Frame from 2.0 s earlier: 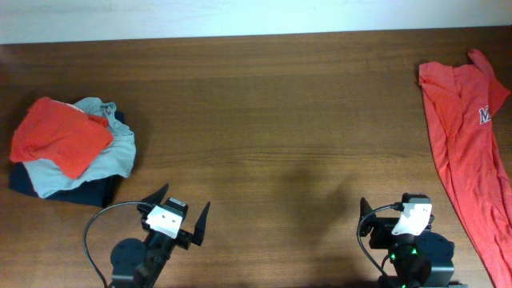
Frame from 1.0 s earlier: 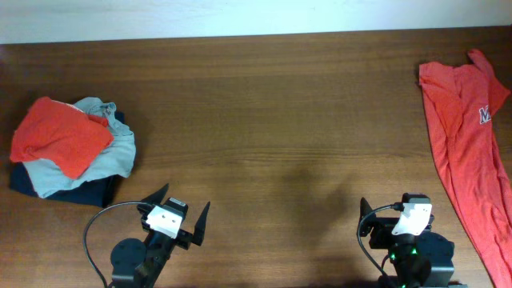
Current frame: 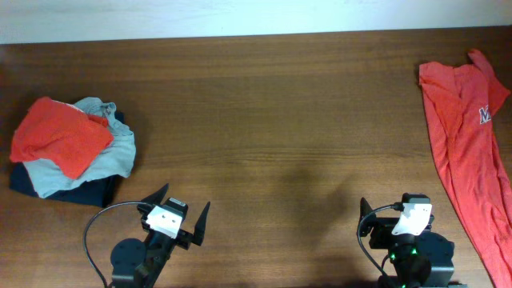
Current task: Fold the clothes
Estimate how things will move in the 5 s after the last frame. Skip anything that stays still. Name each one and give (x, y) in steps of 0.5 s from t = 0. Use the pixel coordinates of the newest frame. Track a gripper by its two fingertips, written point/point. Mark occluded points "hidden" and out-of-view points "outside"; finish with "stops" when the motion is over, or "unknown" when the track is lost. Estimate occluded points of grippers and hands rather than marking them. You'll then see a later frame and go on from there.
robot's left gripper: (167, 186)/(206, 202) (167, 186)/(206, 202) (167, 186)/(206, 202) (167, 186)/(206, 202) (163, 185)/(203, 200) (160, 180)/(201, 195) (155, 137)/(198, 152) (172, 120)/(210, 133) stops
robot's right gripper: (364, 200)/(404, 201) (364, 200)/(404, 201) (364, 200)/(404, 201) (364, 200)/(404, 201) (364, 199)/(404, 201) (347, 192)/(384, 179) (347, 165)/(383, 159) (372, 108)/(408, 119) (457, 95)/(482, 120) (450, 105)/(461, 122) (449, 110)/(460, 122)

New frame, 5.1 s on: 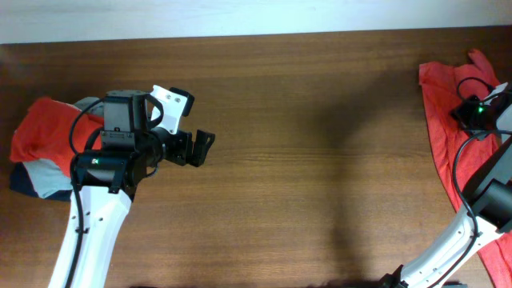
red soccer T-shirt: (471, 147) (427, 151) (382, 154) (347, 157) (347, 157) (347, 157) (353, 146) (354, 141) (354, 141) (355, 141) (363, 144)
robot's left gripper: (173, 124)/(211, 136) (173, 126)/(210, 138) (126, 97)/(173, 106) (98, 96)/(149, 100) (154, 105)/(194, 115) (159, 94)/(199, 105) stops
robot's right gripper: (450, 113)/(458, 121) (429, 85)/(429, 86) (266, 108)/(267, 108) (239, 143)/(256, 134) (409, 133)/(435, 153) (429, 188)/(451, 212) (467, 158)/(467, 159) (462, 135)/(487, 160) (463, 173)/(482, 200) (461, 187)/(462, 188) (505, 194)/(506, 195)

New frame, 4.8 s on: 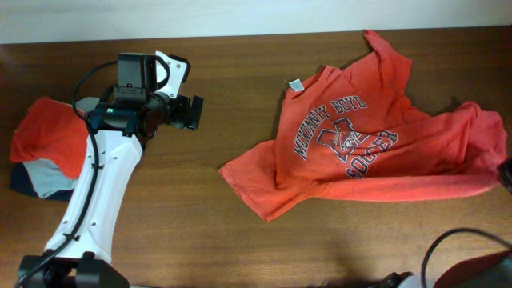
red soccer T-shirt: (359, 141) (369, 149) (371, 151) (345, 161) (319, 170) (314, 170) (310, 170) (295, 165) (279, 162) (264, 159) (251, 158)
robot's left gripper: (160, 94)/(199, 106) (181, 117)/(216, 129) (219, 164)/(239, 176) (202, 185)/(202, 185) (133, 208)/(133, 208) (141, 143)/(166, 141) (220, 101)/(243, 117) (235, 118)/(235, 118) (149, 131)/(157, 131) (156, 96)/(180, 100) (158, 96)/(184, 101)
robot's right gripper: (501, 178)/(502, 179) (501, 203)/(503, 206) (502, 199)/(506, 204) (501, 194)/(505, 200) (501, 187)/(505, 193) (464, 149)/(478, 164) (455, 145)/(473, 164) (454, 147)/(472, 167) (438, 139)/(457, 157) (355, 174)/(373, 183) (356, 220)/(365, 224)

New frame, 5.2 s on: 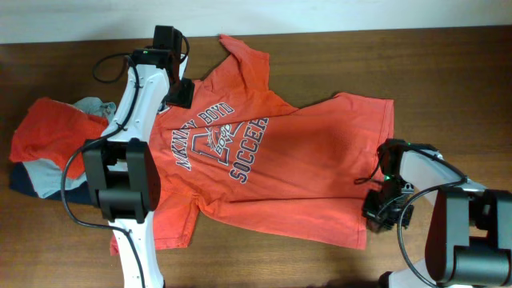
red soccer T-shirt: (251, 158) (251, 158) (252, 158) (254, 160) (254, 162) (251, 159) (238, 150) (238, 150) (254, 149) (278, 148) (280, 148)
robot's left gripper: (158, 96)/(184, 101) (164, 94)/(190, 100) (165, 95)/(191, 102) (164, 95)/(192, 101) (203, 66)/(227, 79) (216, 83)/(216, 83) (144, 84)/(168, 84) (127, 50)/(164, 51) (127, 30)/(173, 35) (127, 34)/(173, 39) (82, 74)/(136, 77)
robot's right gripper: (375, 231)/(375, 231) (352, 216)/(377, 228) (353, 226)/(356, 227) (372, 239)/(373, 239) (359, 230)/(385, 248) (359, 225)/(384, 242) (360, 183)/(385, 197) (359, 133)/(366, 136) (359, 132)/(359, 132) (394, 131)/(408, 140) (415, 103)/(436, 120)

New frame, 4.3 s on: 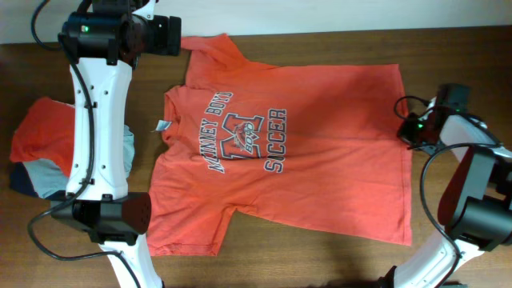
robot's left gripper: (127, 32)/(173, 36) (121, 57)/(167, 63) (52, 108)/(107, 99) (121, 198)/(160, 186) (146, 248)/(176, 232) (156, 224)/(158, 223) (149, 204)/(151, 202) (148, 203)/(151, 201) (147, 201)/(152, 199) (147, 197)/(152, 195) (147, 197)/(152, 194)
robot's right gripper: (403, 137)/(404, 138) (404, 109)/(421, 123) (409, 125)/(432, 145) (402, 152)/(428, 172) (394, 163)/(420, 183) (394, 164)/(419, 184) (369, 208)/(392, 232) (361, 224)/(380, 248) (383, 205)/(409, 233) (384, 223)/(406, 251) (385, 234)/(391, 243)

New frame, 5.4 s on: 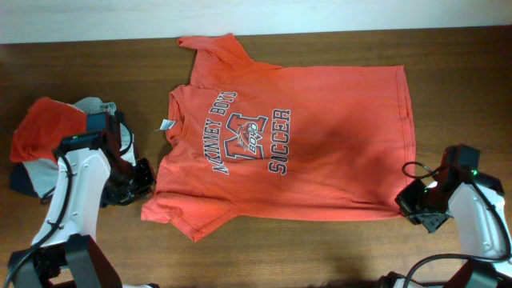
red soccer T-shirt: (282, 142) (282, 142) (282, 141) (282, 138) (283, 132) (284, 125) (284, 121) stops
robot's left gripper: (147, 197)/(152, 194) (168, 202)/(183, 197) (195, 224)/(216, 226) (200, 237)/(200, 237) (191, 185)/(191, 185) (198, 129)/(198, 129) (183, 119)/(207, 133) (191, 165)/(209, 174) (187, 175)/(200, 181) (186, 161)/(186, 161) (183, 105)/(183, 105)
robot's right gripper: (401, 213)/(402, 214) (401, 211)/(402, 211) (400, 207)/(401, 208) (400, 207)/(401, 207) (399, 196)/(400, 197) (401, 162)/(401, 162) (391, 147)/(410, 165) (388, 153)/(407, 171) stops

